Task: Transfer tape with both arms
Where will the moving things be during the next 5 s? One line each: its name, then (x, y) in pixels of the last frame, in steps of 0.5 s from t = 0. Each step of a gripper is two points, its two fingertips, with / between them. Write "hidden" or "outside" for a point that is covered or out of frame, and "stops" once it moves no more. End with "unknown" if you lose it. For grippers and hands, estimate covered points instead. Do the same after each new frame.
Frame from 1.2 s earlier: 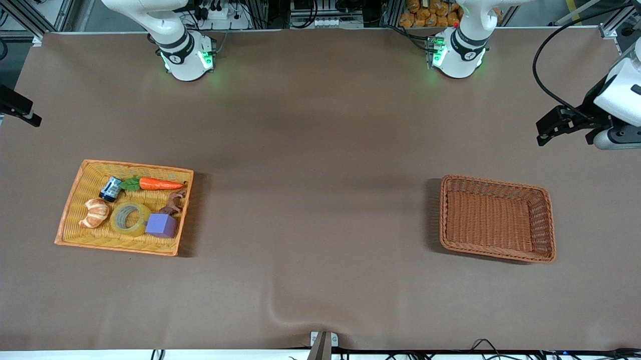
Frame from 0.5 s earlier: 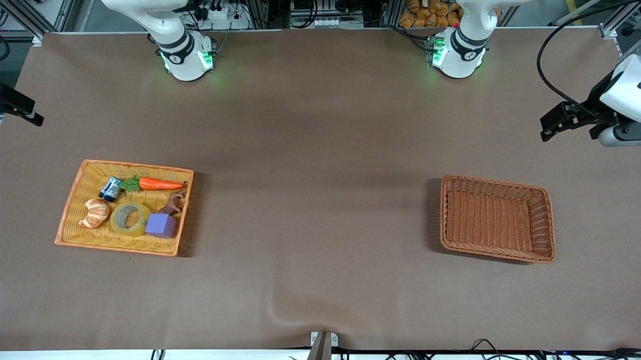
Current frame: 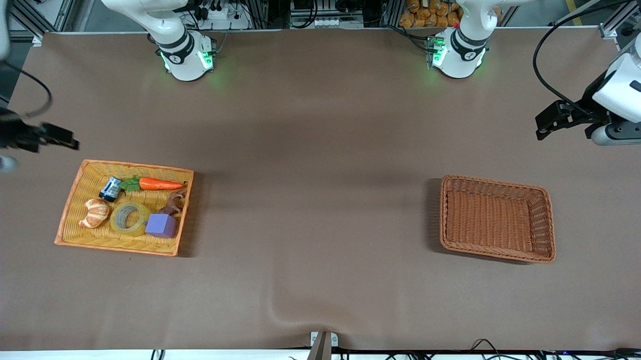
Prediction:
yellow tape roll: (130, 218) (130, 218) (130, 218) (130, 218) (130, 217) (130, 211) (174, 202) (292, 198) (321, 215) (322, 221) (322, 221)
robot's left gripper: (540, 136)/(585, 134) (536, 137)/(580, 136) (540, 146)/(584, 143) (539, 146)/(583, 144) (531, 150)/(574, 148) (502, 168)/(542, 168) (500, 170)/(539, 169) (473, 189)/(509, 186) (424, 207)/(456, 203) (360, 209)/(388, 201) (337, 229)/(361, 219)
robot's right gripper: (40, 149)/(77, 147) (92, 199)/(122, 198) (100, 218)/(126, 213) (100, 228)/(125, 219) (110, 226)/(122, 222) (106, 219)/(112, 217) (156, 213)/(162, 208) (285, 214)/(288, 208) (299, 220)/(309, 207) (180, 227)/(207, 208) (93, 205)/(127, 187)

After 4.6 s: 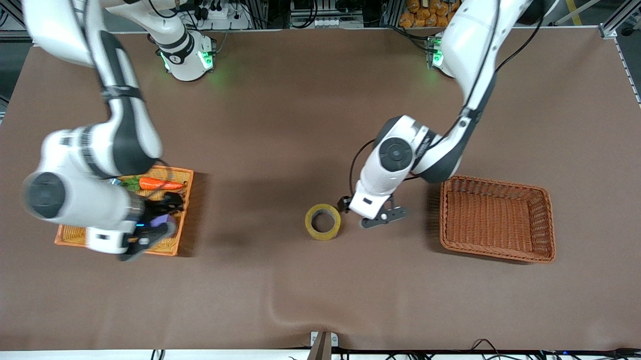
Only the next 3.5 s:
yellow tape roll: (322, 221) (322, 221) (317, 218) (320, 219) (369, 233) (416, 225) (463, 217) (494, 212)
robot's left gripper: (346, 211)/(372, 203) (333, 227)/(357, 218) (324, 223)/(347, 214) (326, 216)/(338, 213) (388, 231)/(394, 228) (488, 209)/(494, 207) (506, 219)/(524, 214) (563, 184)/(604, 177)
robot's right gripper: (152, 227)/(180, 208) (69, 192)/(107, 176) (41, 143)/(81, 140) (18, 122)/(58, 122) (16, 118)/(55, 117) (18, 119)/(59, 118) (14, 122)/(57, 119) (3, 125)/(46, 122)

